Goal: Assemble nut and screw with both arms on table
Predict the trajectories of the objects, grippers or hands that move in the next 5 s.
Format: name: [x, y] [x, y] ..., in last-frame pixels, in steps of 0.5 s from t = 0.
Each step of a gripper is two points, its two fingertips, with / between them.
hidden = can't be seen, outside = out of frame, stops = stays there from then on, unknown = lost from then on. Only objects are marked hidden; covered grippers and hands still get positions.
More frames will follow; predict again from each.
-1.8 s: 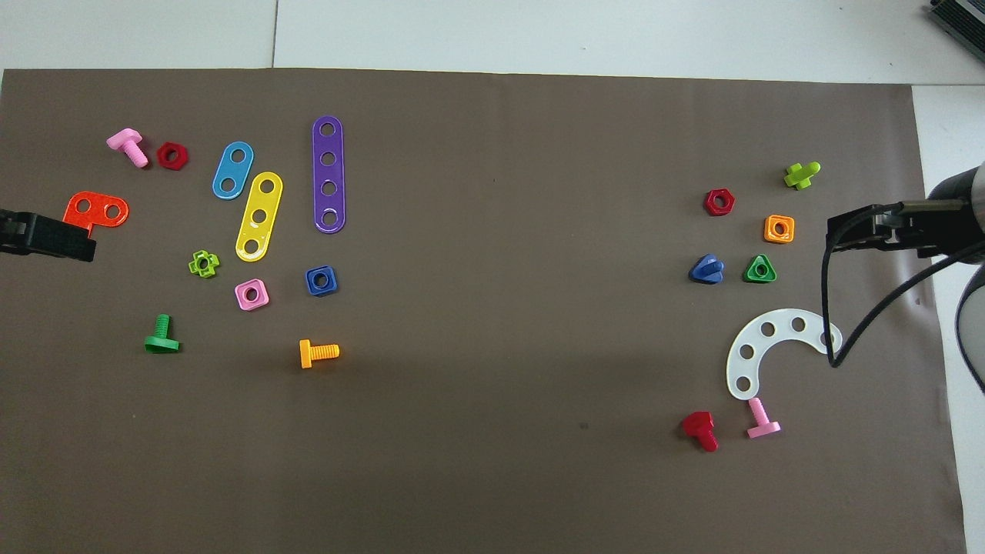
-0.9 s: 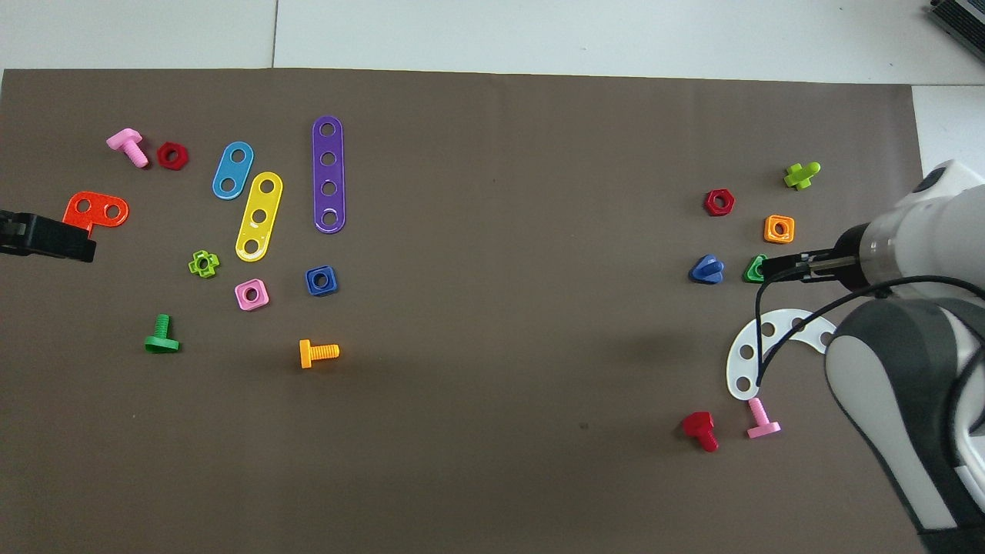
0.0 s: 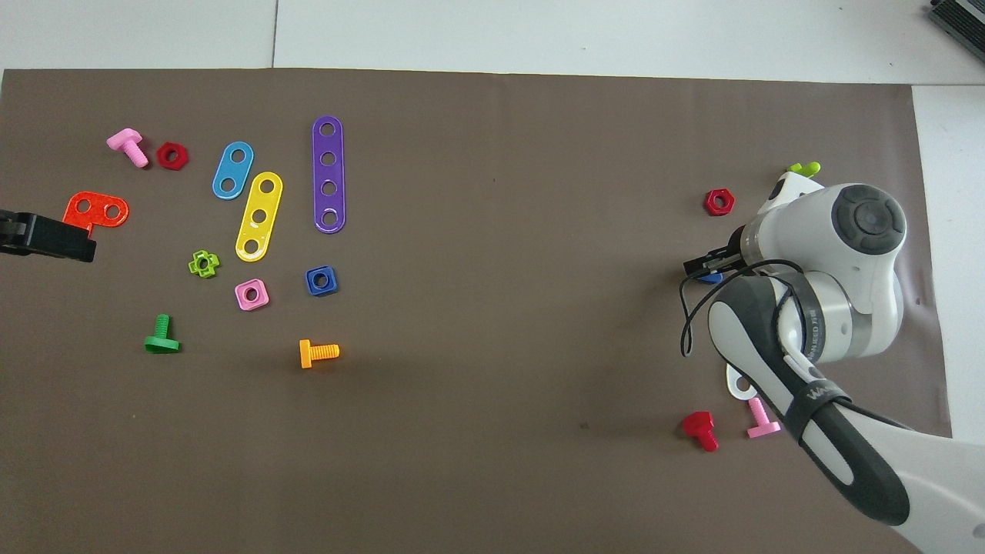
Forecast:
blue triangular-head screw: [706, 269] [706, 269] [708, 268] [658, 258] [605, 248] hidden hidden hidden [488, 282] stops
robot's right gripper: [742, 251]/[695, 267] [725, 259]/[698, 269] [718, 264]/[705, 269] [721, 255]/[710, 258] [669, 219]/[656, 222] [544, 240]/[532, 243] [501, 267]/[490, 270] [497, 277]/[482, 281] [564, 244]/[506, 248] [752, 197]/[685, 184] [901, 219]/[820, 215]

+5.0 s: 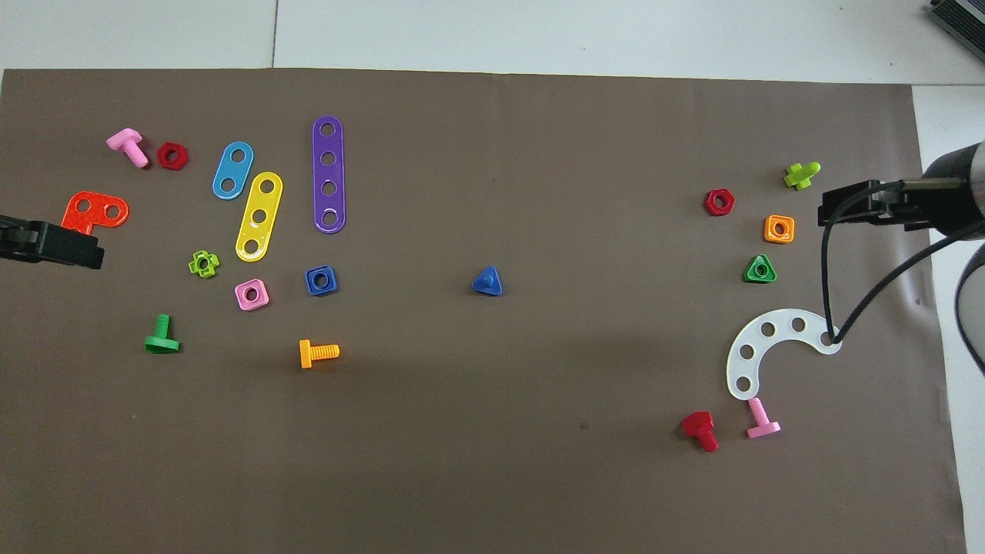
blue square nut: [322, 280] [322, 280] [322, 280] [322, 280] [322, 280] [322, 280] [322, 280] [319, 269] [368, 259] hidden hidden
robot's left gripper: [89, 256]/outside [167, 255]/[87, 246] [265, 255]/[200, 253] [310, 262]/[255, 262] [336, 266]/[287, 268] [345, 278]/[298, 281] [339, 280]/[301, 282] [330, 271]/[302, 273] [380, 256]/[350, 254] [459, 268]/[430, 265] [489, 276]/[460, 273]
robot's right gripper: [905, 221]/[824, 217] [909, 241]/[825, 238] [938, 247]/[849, 248] [929, 249]/[841, 251] [913, 248]/[827, 250] stops

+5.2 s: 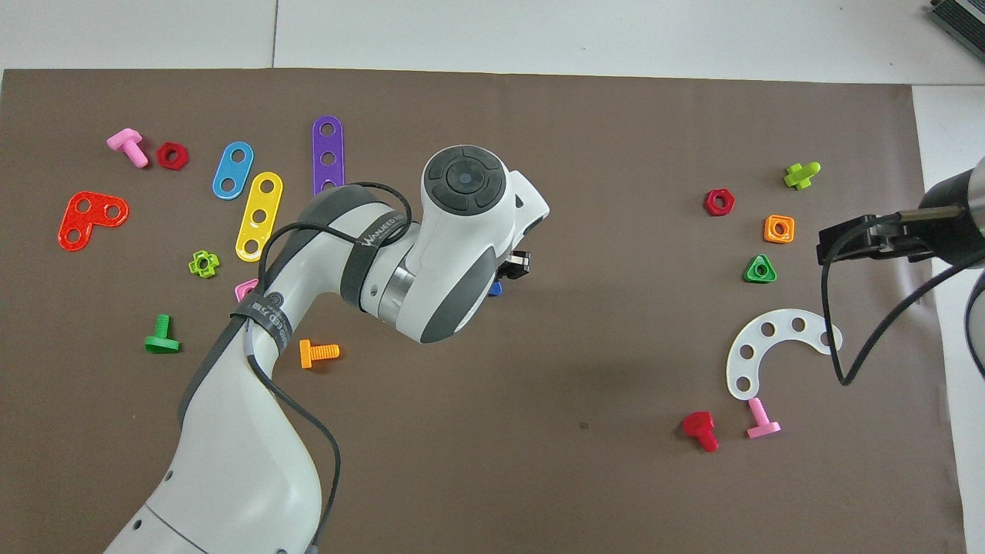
robot's left gripper: [494, 271]/[465, 267] [494, 273]/[466, 269] [498, 281]/[471, 278] [503, 286]/[476, 283] [504, 289]/[476, 286] [503, 290]/[476, 287] [503, 289]/[476, 286] [516, 287]/[464, 282] [501, 274]/[443, 269] [392, 270]/[329, 266] [225, 266]/[153, 264]

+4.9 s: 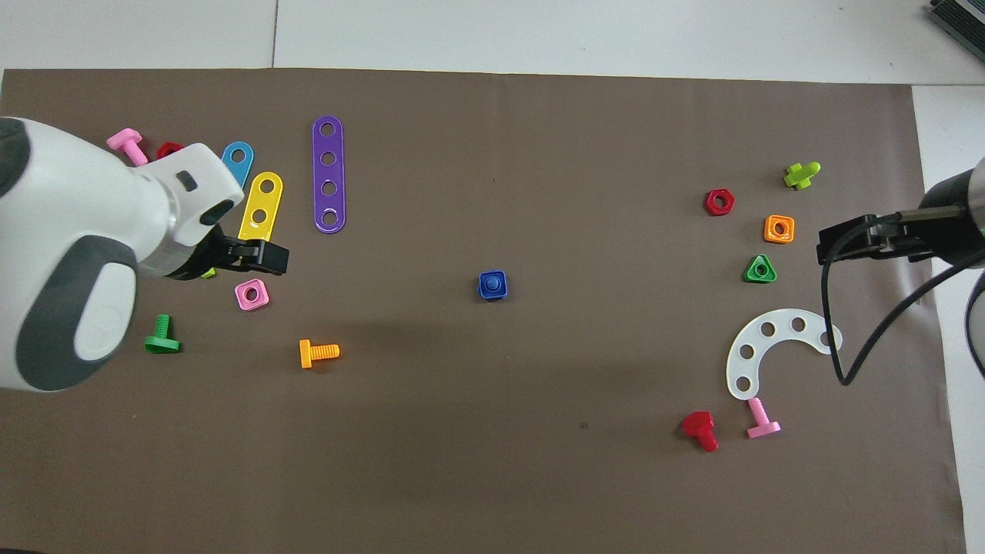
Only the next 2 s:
robot's left gripper: [269, 264]/[200, 259] [88, 266]/[2, 267] [26, 239]/outside [33, 247]/outside [45, 257]/outside

